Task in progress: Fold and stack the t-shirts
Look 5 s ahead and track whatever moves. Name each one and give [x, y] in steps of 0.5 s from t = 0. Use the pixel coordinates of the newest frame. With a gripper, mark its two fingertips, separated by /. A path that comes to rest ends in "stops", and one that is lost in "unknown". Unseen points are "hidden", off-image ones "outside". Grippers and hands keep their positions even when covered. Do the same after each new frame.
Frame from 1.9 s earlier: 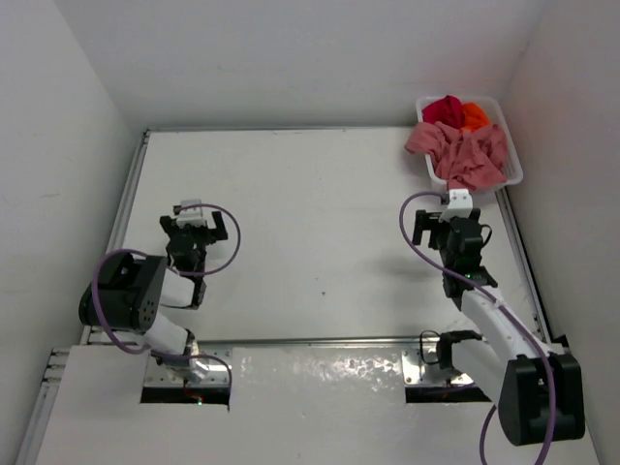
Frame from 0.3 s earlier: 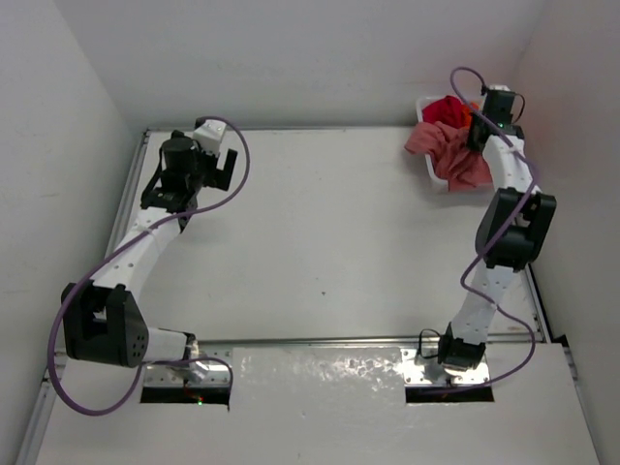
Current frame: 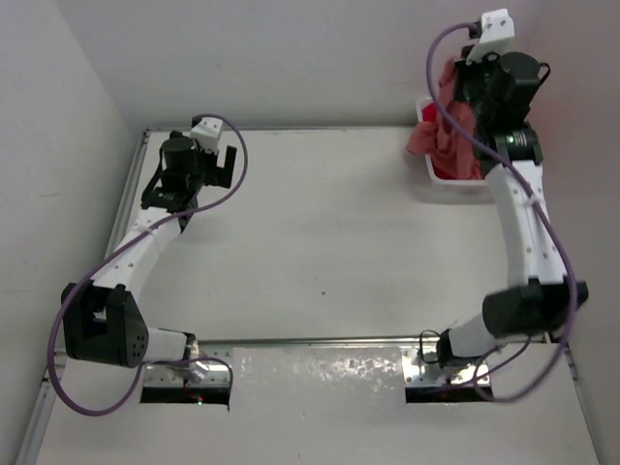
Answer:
dusty pink t-shirt: [455, 131] [324, 151] [292, 219] [292, 221] [292, 219] [293, 196] [296, 156] [299, 156] [300, 221] [300, 247] [300, 246]
robot's left gripper: [192, 155]/[226, 166] [164, 133]/[202, 139] [214, 159]/[236, 179] [249, 253]/[253, 276] [251, 268]/[252, 288] [241, 257]/[241, 257] [163, 56]/[163, 56] [191, 164]/[191, 164] [196, 278]/[198, 290] [167, 195]/[177, 213] [204, 224]/[214, 233]
robot's right gripper: [460, 61]/[460, 61] [370, 34]/[370, 34] [340, 148]/[370, 150] [330, 229]/[344, 229] [307, 236]/[322, 234] [311, 226]/[311, 226] [411, 54]/[411, 54] [408, 171]/[408, 171] [395, 289]/[401, 292] [394, 244]/[415, 251] [374, 242]/[376, 242]

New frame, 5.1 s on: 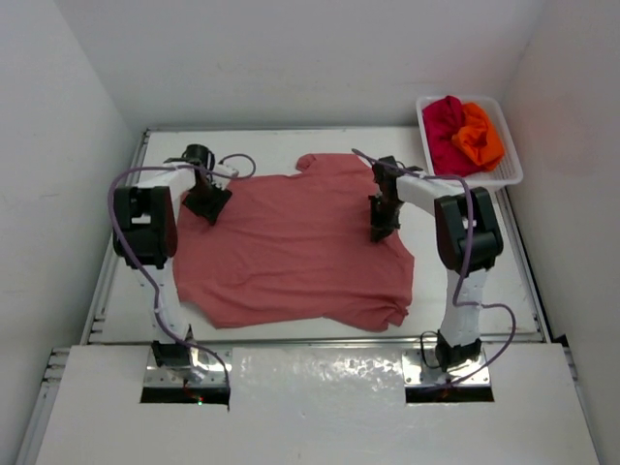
dusty pink t-shirt: [299, 246] [299, 212] [298, 196] [299, 196] [300, 193] [297, 177] [298, 99] [296, 166] [277, 222] [280, 115] [295, 98]
robot's left gripper: [200, 216]/[211, 224] [198, 157]/[219, 170] [170, 132]/[180, 135] [191, 258]/[204, 260] [204, 243]/[215, 243] [199, 196]/[199, 196] [160, 52]/[160, 52] [177, 172]/[177, 172] [149, 140]/[149, 140] [161, 78]/[161, 78] [148, 21]/[148, 21]
robot's right gripper: [372, 238]/[374, 239] [359, 184]/[367, 187] [394, 180]/[404, 182] [379, 262]/[396, 267] [372, 269]/[380, 272] [369, 200]/[369, 200] [423, 47]/[423, 47] [411, 194]/[411, 194] [424, 173]/[424, 173] [414, 50]/[414, 50] [474, 17]/[474, 17]

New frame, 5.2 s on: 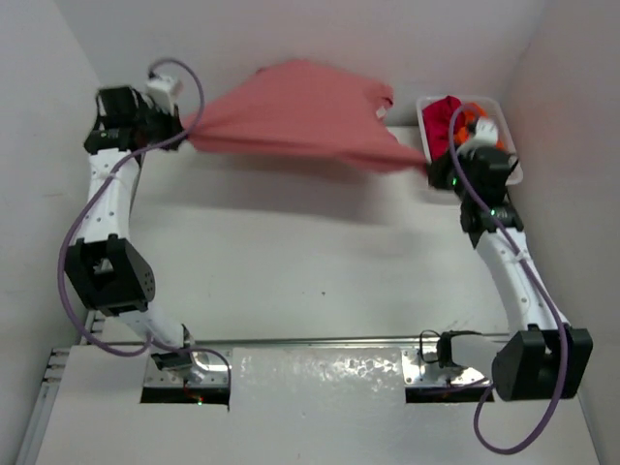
dusty pink t-shirt: [305, 118] [300, 220] [291, 249] [290, 240] [295, 219] [298, 201] stops
robot's left gripper: [182, 136]/[182, 136] [182, 267]/[184, 268] [163, 204]/[176, 213] [174, 257]/[185, 276] [177, 221]/[192, 236] [188, 156]/[213, 170] [189, 164]/[200, 174] [208, 210]/[221, 230] [211, 213]/[218, 224] [212, 213]/[219, 223] [207, 197]/[207, 197]
robot's right gripper: [429, 163]/[429, 163] [410, 270]/[410, 270] [400, 261]/[400, 261] [393, 242]/[393, 242] [397, 252]/[397, 252] [389, 230]/[389, 230] [385, 228]/[385, 228] [384, 229]/[384, 229] [386, 230]/[386, 230] [386, 230]/[386, 230] [391, 226]/[391, 226]

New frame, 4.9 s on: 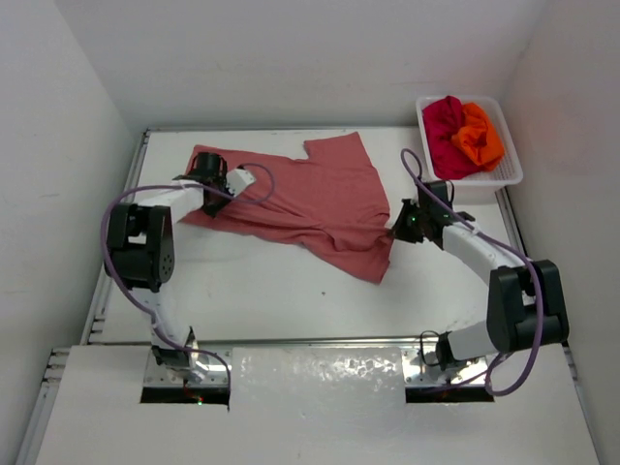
dusty pink t-shirt: [296, 201] [295, 200] [295, 198] [309, 99] [315, 159] [296, 201] [295, 192] stops
robot's left gripper: [213, 209]/[213, 209] [182, 240]/[182, 240] [199, 180]/[199, 180] [204, 45]/[204, 45] [208, 205]/[208, 205] [196, 258]/[196, 258] [195, 199]/[200, 208] [186, 185]/[189, 187] [209, 215]/[214, 220] [207, 221]/[210, 225] [200, 213]/[200, 213]
robot's right gripper: [389, 232]/[389, 232] [393, 248]/[393, 248] [369, 174]/[369, 174] [439, 25]/[439, 25] [396, 230]/[396, 230] [387, 268]/[387, 268] [374, 228]/[374, 228] [375, 221]/[375, 221] [373, 220]/[373, 220] [374, 219]/[374, 219] [377, 214]/[377, 214]

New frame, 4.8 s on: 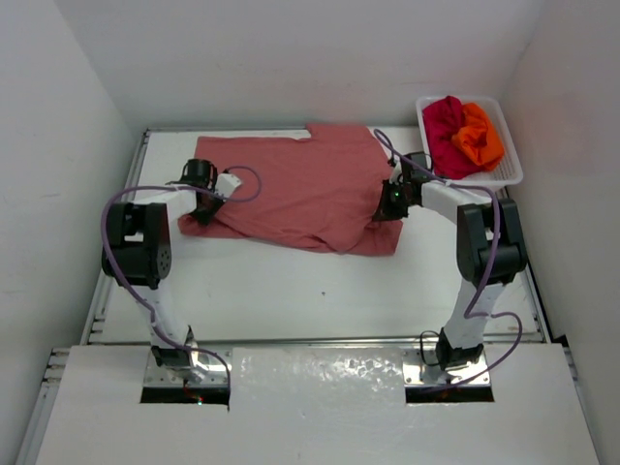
dusty pink t-shirt: [294, 190] [293, 188] [293, 187] [293, 187] [292, 187] [284, 193] [274, 222] [270, 240] [269, 242] [269, 242] [282, 236]
robot's left gripper: [203, 219]/[203, 219] [176, 203]/[176, 203] [165, 187]/[169, 188] [186, 212]/[199, 213] [192, 214]/[192, 214] [166, 209]/[166, 209] [159, 282]/[159, 282] [143, 294]/[160, 306] [87, 207]/[115, 210] [134, 215]/[155, 214] [165, 197]/[165, 197]
robot's right gripper: [375, 217]/[375, 217] [378, 213]/[378, 213] [377, 212]/[377, 212] [377, 211]/[377, 211] [377, 214]/[377, 214] [385, 233]/[385, 233] [394, 293]/[394, 293] [390, 298]/[408, 304] [368, 181]/[387, 185] [338, 181]/[352, 184] [363, 190]/[363, 190]

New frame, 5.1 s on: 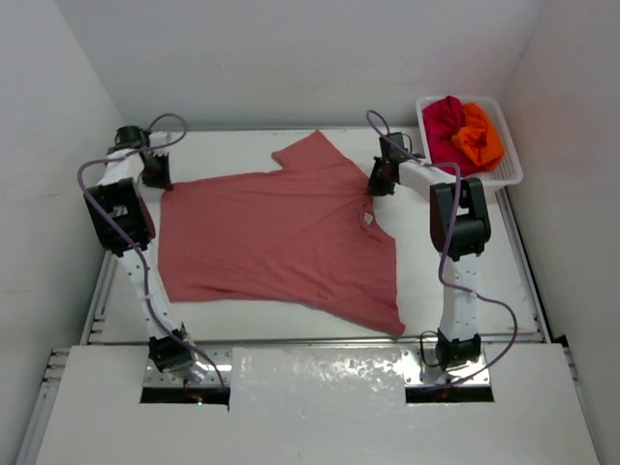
dusty pink t-shirt: [284, 234] [311, 212] [311, 211] [311, 211] [311, 211] [311, 211] [311, 211] [311, 211] [310, 208] stops
robot's left gripper: [174, 187]/[174, 187] [189, 127]/[216, 132] [192, 159]/[213, 166] [209, 206]/[228, 212] [222, 212]/[225, 213] [224, 212]/[224, 212] [220, 206]/[220, 206] [219, 205]/[219, 205] [218, 206]/[218, 206] [217, 195]/[217, 195] [218, 199]/[218, 199]
robot's right gripper: [371, 190]/[371, 190] [387, 150]/[409, 161] [409, 219]/[418, 222] [396, 292]/[414, 297] [392, 305]/[410, 311] [382, 308]/[399, 309] [384, 302]/[387, 302] [383, 318]/[399, 315] [385, 310]/[385, 310] [361, 250]/[364, 252] [366, 228]/[379, 231]

